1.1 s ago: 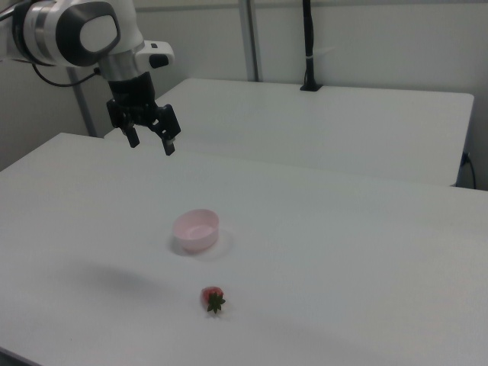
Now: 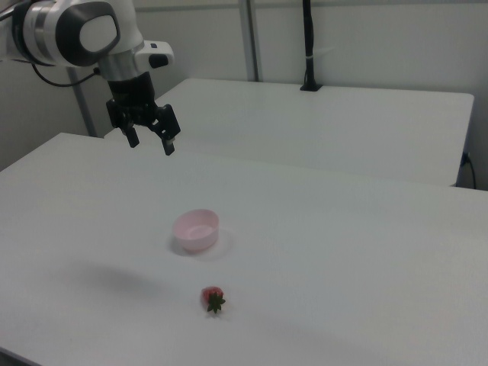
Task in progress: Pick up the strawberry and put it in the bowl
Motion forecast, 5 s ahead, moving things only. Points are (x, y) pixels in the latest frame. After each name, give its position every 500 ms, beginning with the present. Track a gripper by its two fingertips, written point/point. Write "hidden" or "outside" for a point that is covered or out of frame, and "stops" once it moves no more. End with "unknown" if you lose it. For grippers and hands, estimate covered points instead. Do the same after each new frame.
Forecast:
red strawberry: (213, 299) (213, 299) (213, 299) (213, 299) (212, 299) (211, 300) (211, 300) (206, 277) (200, 248) (196, 226) (201, 232)
black robot gripper: (135, 146)/(170, 153) (132, 151)/(170, 157) (140, 177)/(181, 180) (161, 230)/(205, 228) (176, 260)/(216, 257) (188, 279)/(218, 275) (199, 297)/(221, 294) (198, 275)/(216, 274) (193, 244)/(210, 246) (188, 215)/(206, 220) (177, 195)/(209, 202)

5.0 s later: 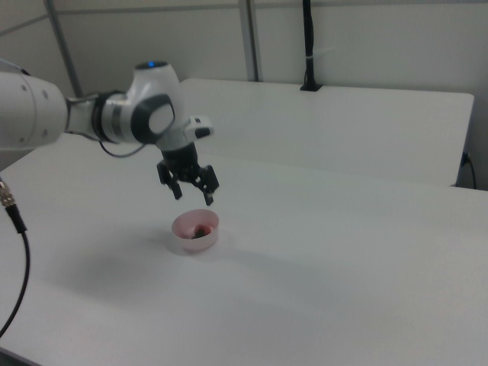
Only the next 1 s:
black robot gripper: (178, 197)/(210, 204) (158, 165)/(192, 171) (140, 134)/(175, 140)

